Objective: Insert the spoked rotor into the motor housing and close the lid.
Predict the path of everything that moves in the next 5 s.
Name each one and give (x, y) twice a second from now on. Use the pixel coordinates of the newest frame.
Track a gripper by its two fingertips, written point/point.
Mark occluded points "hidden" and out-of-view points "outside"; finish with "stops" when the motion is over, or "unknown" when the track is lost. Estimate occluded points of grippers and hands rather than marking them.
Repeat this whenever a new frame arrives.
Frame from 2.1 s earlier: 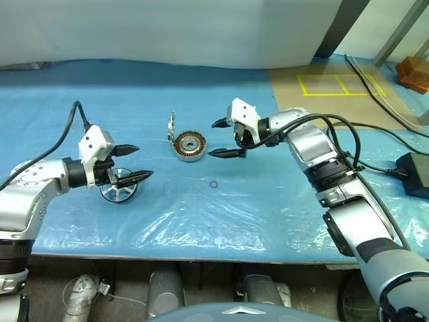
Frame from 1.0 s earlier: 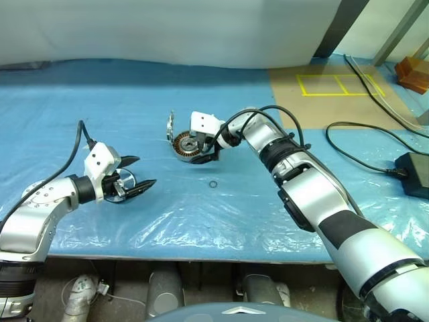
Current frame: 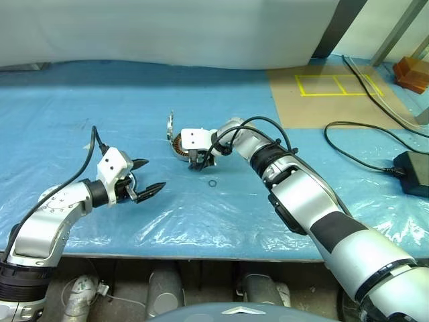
motor housing with lid: (188, 144) (188, 143) (186, 147) (190, 148) (190, 148) (190, 148) (191, 148) (191, 150) (190, 161) (186, 165) (181, 166)
left gripper: (149, 161)/(166, 182) (147, 158)/(166, 178) (129, 154)/(149, 174) (133, 156)/(153, 175) (133, 155)/(153, 175) (135, 158)/(156, 177) (138, 158)/(158, 178) stops
right gripper: (186, 143)/(188, 168) (184, 137)/(186, 158) (172, 139)/(175, 162) (170, 133)/(171, 154) (186, 142)/(187, 169) (190, 144)/(193, 170) (194, 148)/(200, 172) (189, 144)/(194, 166) (179, 154)/(184, 176) (168, 156)/(170, 174) (154, 156)/(153, 167)

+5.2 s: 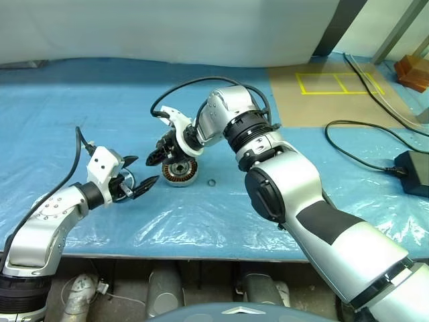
small dark ring washer: (212, 183) (212, 183) (212, 183) (212, 183) (212, 183) (212, 180) (212, 177) (197, 169) (179, 166) (174, 168) (174, 169)
left gripper: (139, 158)/(160, 176) (143, 161)/(163, 181) (148, 166)/(167, 187) (153, 171)/(170, 193) (151, 172)/(168, 193) (150, 171)/(168, 192) (152, 169)/(169, 190) (148, 166)/(166, 187) (146, 167)/(164, 188) stops
right gripper: (149, 156)/(146, 165) (161, 163)/(158, 173) (187, 169)/(184, 182) (214, 176)/(210, 191) (212, 175)/(208, 190) (212, 174)/(209, 185) (212, 173)/(210, 180) (196, 165)/(194, 172) (179, 162)/(177, 169) (174, 164)/(173, 170) (174, 166)/(172, 172)

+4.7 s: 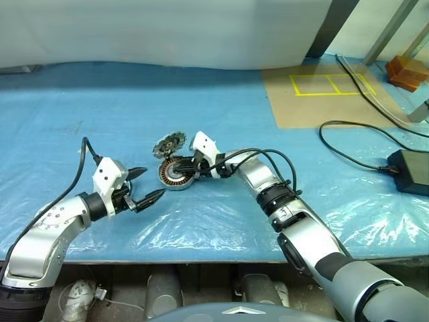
right gripper: (174, 164)/(173, 170) (174, 167)/(172, 173) (174, 165)/(172, 176) (171, 164)/(169, 171) (167, 163)/(166, 167) (168, 165)/(167, 169) (167, 167)/(166, 171) (163, 170)/(162, 173) (164, 164)/(163, 167) (166, 160)/(165, 162) (169, 160)/(168, 163)

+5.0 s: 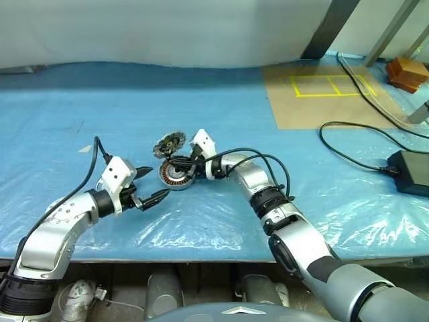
right gripper: (169, 160)/(168, 163) (166, 166)/(166, 169) (164, 161)/(163, 164) (163, 155)/(163, 158) (170, 166)/(170, 169) (165, 146)/(164, 148) (170, 171)/(169, 174) (170, 165)/(170, 168) (170, 152)/(170, 155) (166, 165)/(165, 168) (166, 171)/(165, 173)

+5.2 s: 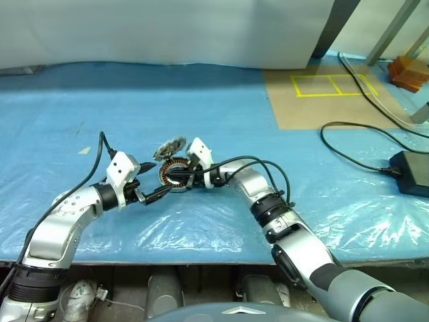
left gripper: (157, 164)/(174, 185) (157, 164)/(174, 185) (158, 164)/(174, 185) (158, 163)/(174, 184) (158, 164)/(174, 186) (158, 165)/(174, 187) (144, 164)/(161, 186) (92, 161)/(114, 180) (94, 160)/(111, 179) (109, 168)/(122, 187) (111, 173)/(123, 194)
right gripper: (166, 172)/(165, 175) (167, 163)/(166, 165) (168, 162)/(167, 164) (167, 169)/(166, 172) (165, 162)/(164, 165) (167, 162)/(166, 165) (177, 158)/(176, 161) (191, 153)/(190, 156) (198, 154)/(197, 157) (200, 159)/(199, 162) (201, 164)/(201, 167)

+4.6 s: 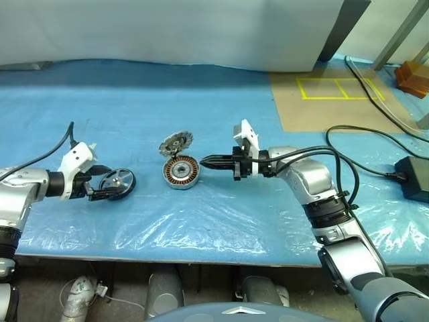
spoked rotor: (117, 184) (114, 188) (115, 190) (117, 190) (131, 184) (132, 185) (132, 184) (132, 183) (133, 183) (140, 184) (152, 184)
left gripper: (112, 170)/(125, 189) (110, 173)/(122, 196) (110, 175)/(122, 200) (112, 175)/(124, 200) (124, 168)/(135, 189) (127, 163)/(136, 182) (130, 167)/(138, 187) (132, 170)/(139, 187) (133, 173)/(139, 189) (138, 175)/(143, 189) (148, 175)/(153, 189)
right gripper: (200, 161)/(200, 164) (202, 165)/(201, 168) (202, 166)/(201, 169) (201, 165)/(201, 168) (202, 165)/(201, 168) (208, 163)/(207, 166) (212, 161)/(211, 164) stops

